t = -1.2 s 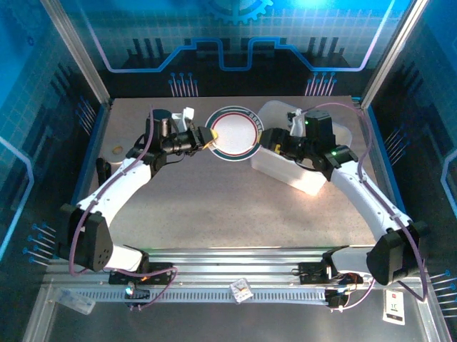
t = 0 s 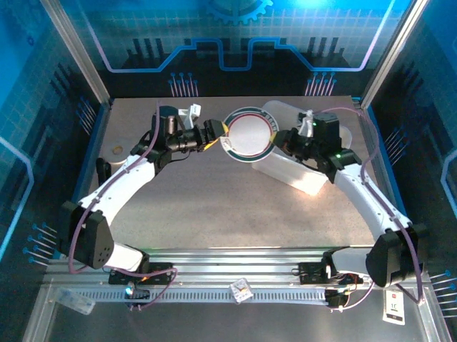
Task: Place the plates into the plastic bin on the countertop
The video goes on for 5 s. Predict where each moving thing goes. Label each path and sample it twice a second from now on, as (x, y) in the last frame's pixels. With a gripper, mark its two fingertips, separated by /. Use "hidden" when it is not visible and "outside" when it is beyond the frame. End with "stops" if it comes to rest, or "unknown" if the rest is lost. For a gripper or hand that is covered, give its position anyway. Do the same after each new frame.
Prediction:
white plate with green and red rim: (250, 135) (280, 135) (290, 140) (287, 147) (283, 150) (282, 148) (281, 148) (281, 148) (273, 151) (246, 150) (233, 152)
white plate with green and red rim: hidden (281, 150) (281, 150) (281, 150) (281, 150) (281, 150) (281, 150) (281, 150) (273, 152) (246, 153) (233, 155)
translucent plastic bin: (296, 146) (296, 146) (296, 146) (296, 146) (296, 146) (296, 146) (296, 146) (296, 146) (287, 148) (253, 150) (236, 155)
robot's left gripper: (218, 138)/(227, 130) (211, 130)/(222, 122) (212, 137)/(223, 128) (212, 142)/(223, 133) (211, 143)/(223, 135) (214, 145)/(226, 136) (224, 152)/(237, 145) (228, 154)/(242, 146) (227, 154)/(241, 147) (214, 152)/(230, 145) (198, 149)/(214, 141)
robot's right gripper: (272, 139)/(272, 139) (314, 140)/(314, 141) (309, 147)/(309, 148) (305, 154)/(305, 154) (299, 151)/(307, 161) (307, 126)/(327, 139) (326, 120)/(350, 129) (323, 121)/(346, 127) (316, 132)/(336, 138) (281, 152)/(300, 154) (255, 168)/(273, 167)

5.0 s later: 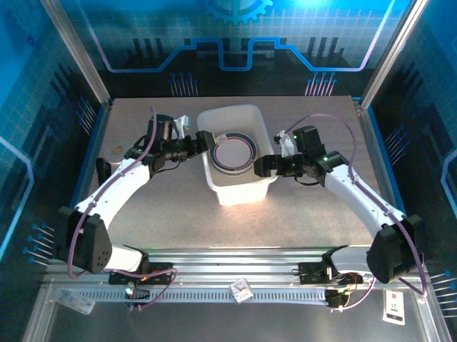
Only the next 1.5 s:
robot's left gripper: (198, 149)/(214, 141) (184, 144)/(200, 137) (151, 168)/(173, 162) (146, 163)/(170, 161)
robot's right gripper: (255, 168)/(273, 168) (265, 158)/(285, 159) (306, 165)/(331, 169) (299, 164)/(323, 163)

